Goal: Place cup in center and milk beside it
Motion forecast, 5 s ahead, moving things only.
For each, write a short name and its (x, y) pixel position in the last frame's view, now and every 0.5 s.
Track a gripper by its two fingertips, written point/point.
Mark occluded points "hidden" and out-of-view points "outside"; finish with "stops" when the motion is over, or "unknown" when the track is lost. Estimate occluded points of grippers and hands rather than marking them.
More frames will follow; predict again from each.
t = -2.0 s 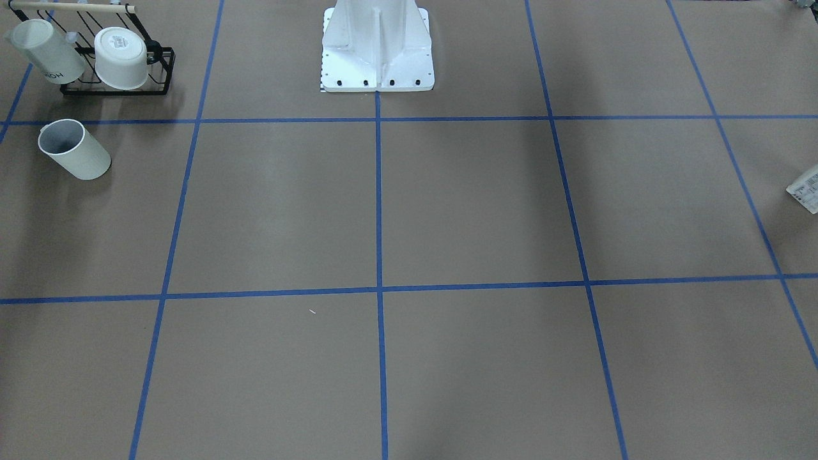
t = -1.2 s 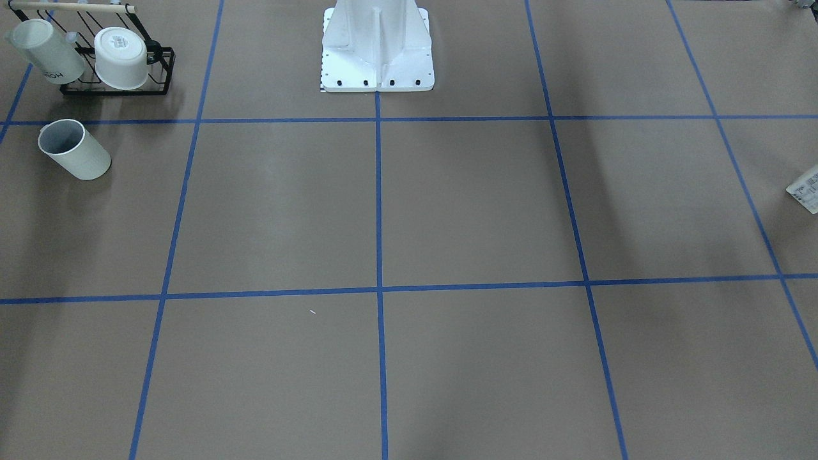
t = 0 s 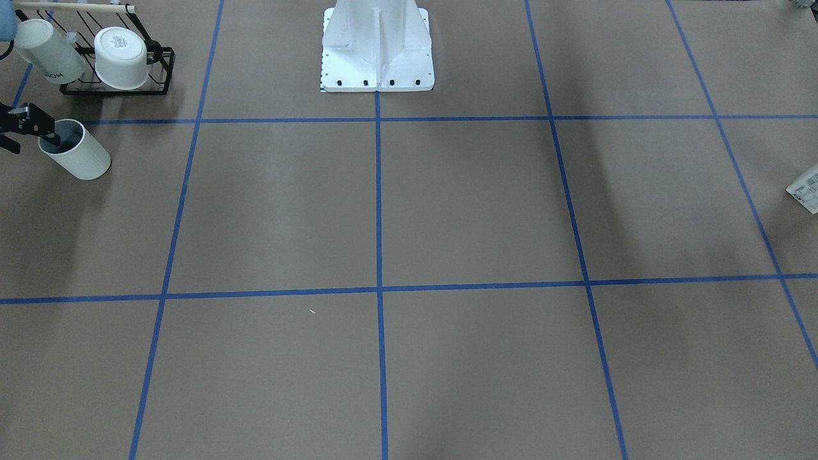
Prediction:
white cup: (74, 149) (96, 155) (125, 163) (223, 197) (322, 232) (383, 253) stops
robot's right gripper: (60, 140)/(18, 149) (57, 147)/(44, 149) (104, 159)/(102, 160) (271, 189)/(269, 189) (352, 232)/(350, 231) (383, 242)/(362, 238) (382, 240)/(334, 231) (369, 233)/(321, 226) (364, 229)/(316, 222) (353, 226)/(306, 219) (334, 217)/(288, 210)

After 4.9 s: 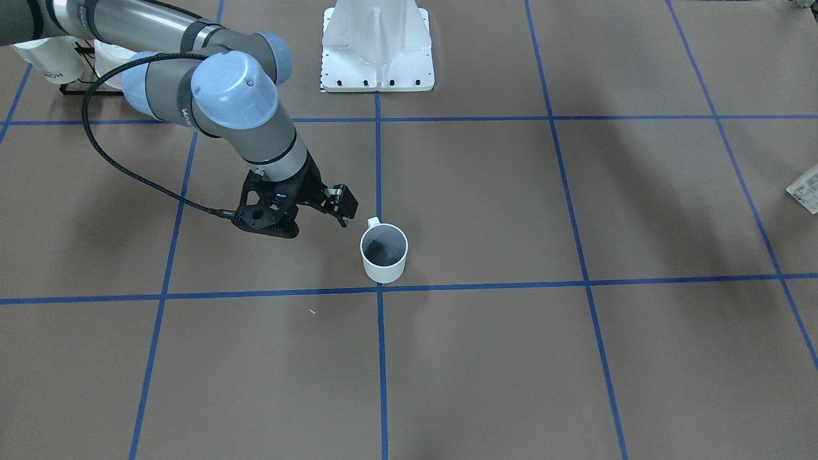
blue and white milk carton: (809, 189) (809, 189) (810, 196) (810, 207) (765, 205) (593, 203) (476, 219) (455, 228) (447, 230) stops
robot's left gripper: outside outside outside outside outside/(799, 179) (630, 181)/(603, 181) (500, 197)/(474, 197) (474, 211)/(449, 209) (500, 197)/(448, 192) (637, 162)/(579, 154) outside/(757, 126)
robot's right gripper: (344, 223)/(297, 215) (312, 204)/(266, 198) (301, 201)/(255, 195) (295, 195)/(250, 189) (273, 188)/(228, 182) (220, 182)/(176, 175) (189, 183)/(142, 177) (177, 181)/(131, 174) (146, 176)/(98, 170) (75, 175)/(22, 172) (6, 158)/outside

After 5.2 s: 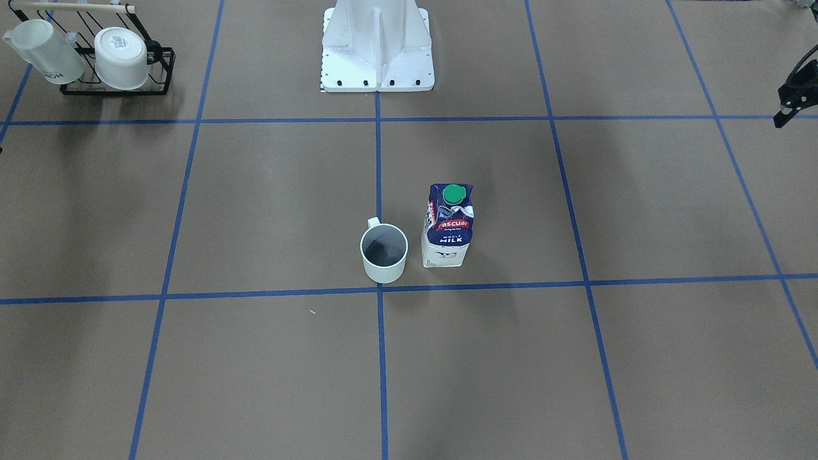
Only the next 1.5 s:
robot's left gripper: outside/(777, 125) outside/(815, 117) outside outside
robot's right gripper: outside (0, 154)/outside outside outside

